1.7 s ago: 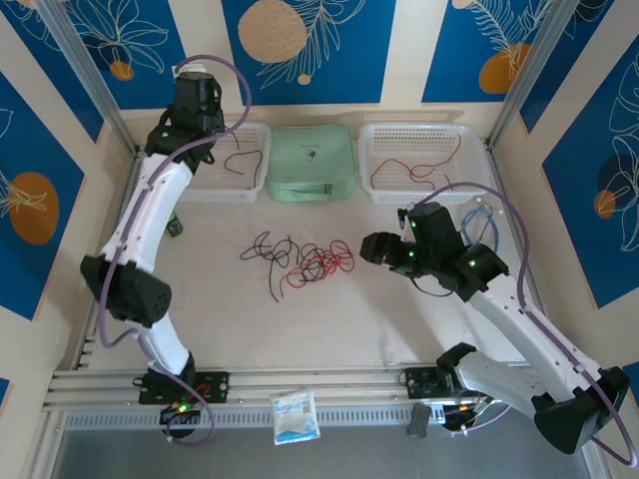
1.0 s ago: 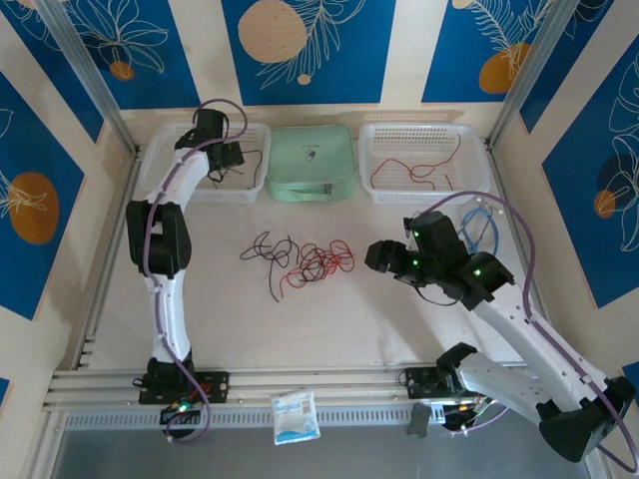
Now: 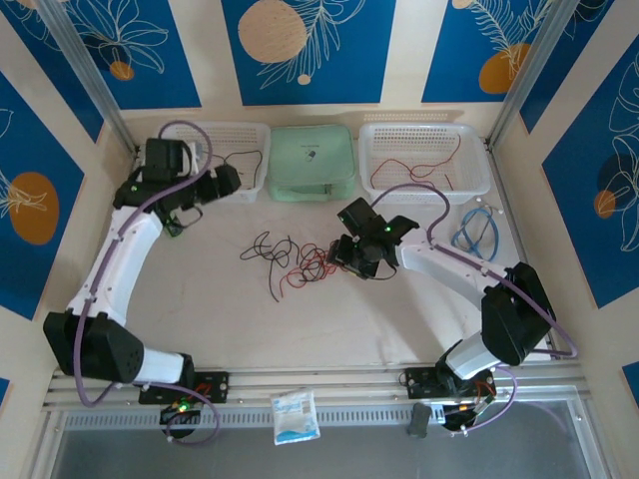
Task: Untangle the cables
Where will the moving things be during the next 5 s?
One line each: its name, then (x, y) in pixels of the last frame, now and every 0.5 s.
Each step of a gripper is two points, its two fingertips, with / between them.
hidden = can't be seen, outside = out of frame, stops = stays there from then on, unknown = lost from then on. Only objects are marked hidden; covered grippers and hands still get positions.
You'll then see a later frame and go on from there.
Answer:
black cable: (313, 263) (313, 263) (313, 263) (313, 263) (313, 263) (313, 263) (313, 263) (318, 224) (315, 208) (304, 214) (298, 217)
red cable: (303, 272) (303, 272) (303, 272) (303, 272) (303, 272) (303, 272) (303, 272) (316, 247) (309, 241) (296, 244) (289, 250)
red cable: (321, 261) (321, 261) (321, 261) (321, 261) (321, 261) (321, 261) (321, 261) (321, 242) (317, 230) (301, 234) (289, 241)
red cable: (337, 257) (337, 257) (337, 257) hidden hidden hidden hidden (326, 241) (328, 238) (311, 242) (297, 245)
robot's left gripper: (206, 192)/(235, 180) (224, 229)/(252, 220) (242, 245)/(271, 239) (248, 261)/(274, 256) (248, 268)/(274, 263) (249, 269)/(275, 264) (249, 269)/(275, 264) (256, 265)/(275, 262) (270, 266)/(277, 266) (261, 237)/(286, 252) (285, 230)/(291, 235)
robot's right gripper: (335, 261)/(352, 269) (330, 268)/(338, 274) (334, 262)/(340, 269) (331, 251)/(337, 256) (323, 254)/(330, 257) (321, 256)/(327, 259) (324, 259)/(324, 259) (321, 216)/(321, 216) (325, 188)/(325, 188) (307, 200)/(307, 200) (301, 201)/(301, 201)

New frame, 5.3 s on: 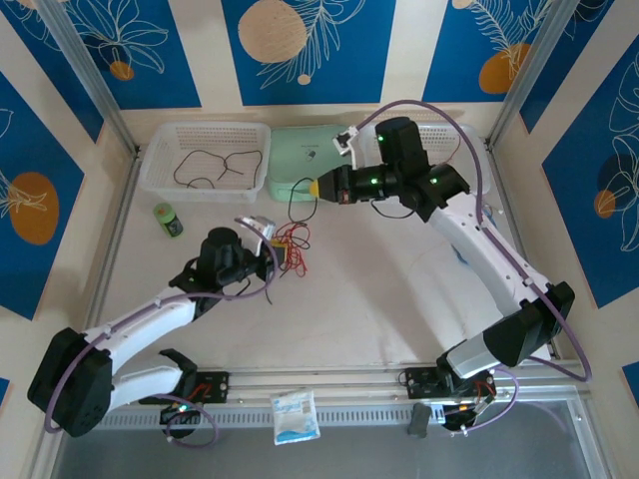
black cable: (302, 212) (321, 179) (317, 180) (308, 187) (305, 186) (315, 173) (313, 163) (310, 152) (282, 145) (248, 139) (233, 154)
red cable: (293, 253) (318, 229) (325, 228) (327, 229) (299, 237) (298, 240) (295, 251) (291, 263) (289, 266) stops
red cable: (289, 242) (321, 212) (324, 214) (321, 217) (301, 221) (297, 229) (292, 247) (287, 266) (285, 271) stops
red cable: (296, 245) (331, 210) (331, 213) (326, 219) (309, 217) (301, 226) (296, 248) (291, 270) (288, 276) stops
robot's left gripper: (283, 245)/(287, 247) (271, 264)/(281, 268) (294, 225)/(314, 238) (300, 227)/(318, 237) (299, 215)/(306, 218) (290, 234)/(292, 235) (261, 254)/(273, 255) (253, 264)/(284, 264) (260, 251)/(291, 253) (222, 264)/(257, 263) (216, 267)/(252, 264)
robot's right gripper: (313, 190)/(313, 190) (333, 152)/(333, 152) (331, 154)/(331, 154) (312, 166)/(312, 166) (310, 168)/(310, 168) (346, 149)/(346, 149) (363, 142)/(363, 142) (355, 103)/(355, 103) (280, 71)/(280, 71) (250, 91)/(250, 91) (238, 116)/(238, 116)

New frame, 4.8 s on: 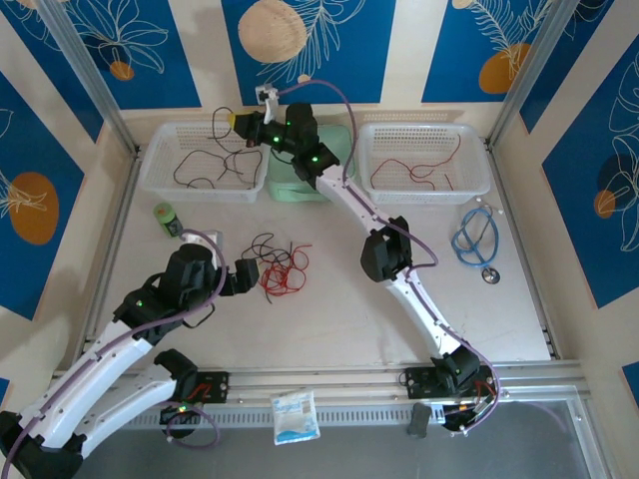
black cable: (233, 150) (233, 161) (233, 168) (233, 170) (233, 172) (233, 172) (233, 172) (233, 172) (233, 172) hidden hidden
red cable: (286, 266) (286, 266) (286, 266) (286, 266) (286, 266) (286, 266) (286, 262) (281, 255) (277, 249) (286, 222) (273, 187)
red cable: (283, 273) (283, 273) (283, 273) (283, 273) (283, 273) (283, 273) (282, 271) (279, 267) (276, 264) (284, 264) (296, 266)
red cable: (286, 278) (286, 278) (286, 278) (286, 278) (286, 278) (286, 278) (285, 274) (283, 272) (281, 271) (287, 275) (309, 280)
robot's left gripper: (217, 267)/(252, 264) (217, 267)/(252, 264) (217, 267)/(252, 264) (225, 270)/(259, 267) (254, 274)/(279, 268) (270, 268)/(285, 264) (277, 252)/(278, 252) (284, 234)/(284, 234) (286, 215)/(287, 215) (281, 192)/(281, 192) (274, 169)/(274, 169)
robot's right gripper: (232, 115)/(232, 115) (233, 128)/(233, 128) (229, 160)/(247, 152) (227, 142)/(252, 132) (271, 160)/(295, 152) (306, 200)/(327, 195) (316, 236)/(335, 235) (291, 245)/(307, 252) (281, 271)/(291, 275) (295, 282)/(295, 282) (324, 276)/(324, 276)

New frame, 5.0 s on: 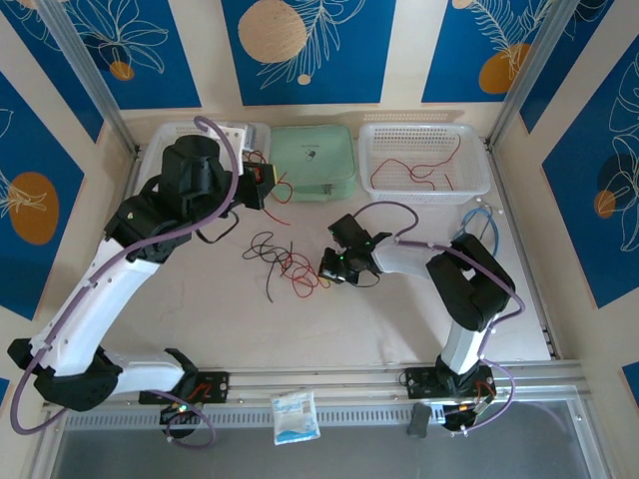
black cable: (267, 263) (267, 263) (267, 263) (267, 263) (267, 263) (267, 263) (267, 263) (266, 263) (263, 259) (268, 231) (282, 200)
red cable: (273, 187) (304, 166) (366, 143) (371, 155) (375, 166) (377, 174) (377, 174) (376, 175) (376, 175) (376, 175) hidden
red cable: (296, 266) (300, 267) (300, 267) (300, 267) (300, 267) (300, 267) (300, 267) (299, 268) (298, 268) (290, 244) (285, 225)
red cable: (309, 280) (321, 285) stops
robot's left gripper: (274, 169)/(274, 169) (306, 146)/(306, 146) (366, 125)/(366, 125) (395, 138)/(395, 138) (383, 155)/(408, 159) (372, 164)/(400, 169) (337, 140)/(371, 151) (211, 208)/(252, 206) (172, 238)/(214, 228) (189, 247)/(226, 238) (241, 243)/(270, 241)
robot's right gripper: (324, 276)/(324, 276) (336, 261)/(359, 265) (385, 268)/(413, 275) (392, 284)/(419, 293) (391, 283)/(419, 292) (389, 279)/(416, 289) (347, 276)/(372, 281) (274, 266)/(291, 251) (266, 255)/(272, 244) (276, 209)/(276, 209) (291, 185)/(291, 185)

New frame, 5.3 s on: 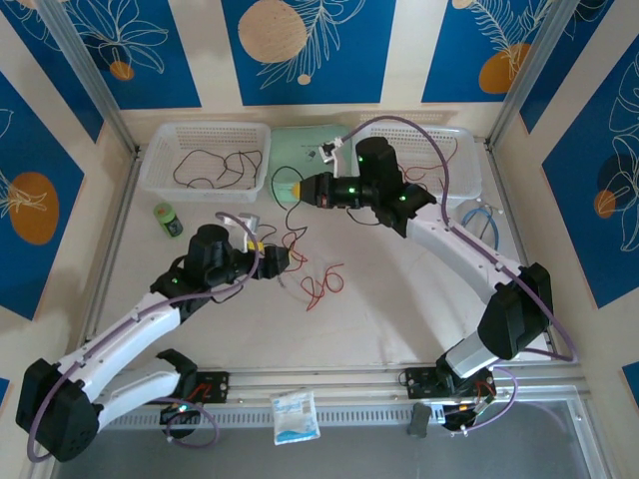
black cable: (288, 214) (298, 221) (292, 221) (305, 194) (287, 170) (243, 155) (224, 153) (230, 156) (240, 162) stops
red cable: (293, 251) (309, 250) (308, 255) (294, 264) (286, 274) (282, 280) (278, 281) (276, 282) (276, 269) (289, 233) (323, 186)
robot's left gripper: (263, 246)/(289, 251) (280, 234)/(303, 246) (299, 230)/(303, 233) (289, 232)/(289, 232) (276, 260)/(277, 260) (272, 263)/(272, 263) (267, 267)/(267, 267) (266, 269)/(266, 269) (265, 264)/(265, 264) (275, 221)/(275, 221) (315, 170)/(315, 170)
robot's right gripper: (295, 191)/(295, 191) (296, 198)/(297, 198) (297, 193)/(297, 193) (316, 181)/(316, 181) (315, 131)/(315, 131) (246, 137)/(246, 137) (218, 114)/(218, 114) (236, 137)/(243, 135) (227, 147)/(252, 137) (276, 110)/(311, 104) (368, 188)/(398, 194)

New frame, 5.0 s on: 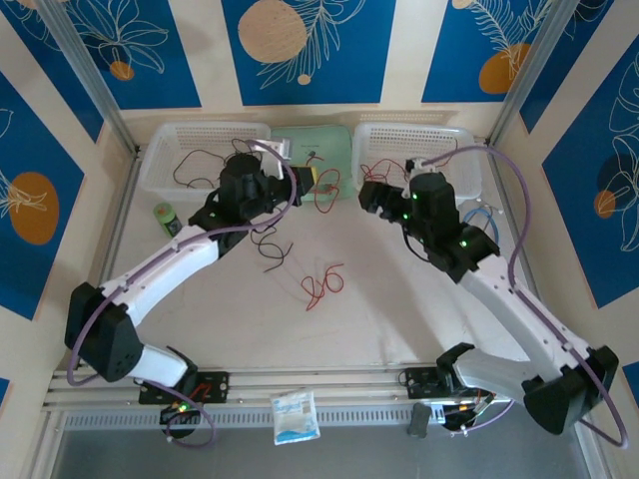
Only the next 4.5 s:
red cable: (323, 186) (327, 184) (332, 182) (336, 180) (334, 184) (367, 171) (394, 155) (402, 155) (405, 172) (404, 174)
robot's left gripper: (315, 170)/(315, 170) (325, 168)/(325, 168) (326, 166)/(326, 166) (324, 165)/(324, 165) (274, 181)/(274, 181) (252, 196)/(274, 195) (258, 208)/(286, 207) (254, 240)/(281, 237) (238, 250)/(264, 244) (247, 245)/(260, 240)
robot's right gripper: (368, 187)/(398, 193) (344, 213)/(368, 221) (342, 201)/(360, 207) (351, 193)/(351, 193) (395, 169)/(395, 169) (419, 140)/(419, 140) (445, 104)/(445, 104) (444, 116)/(444, 116) (421, 153)/(438, 163) (419, 167)/(443, 180)

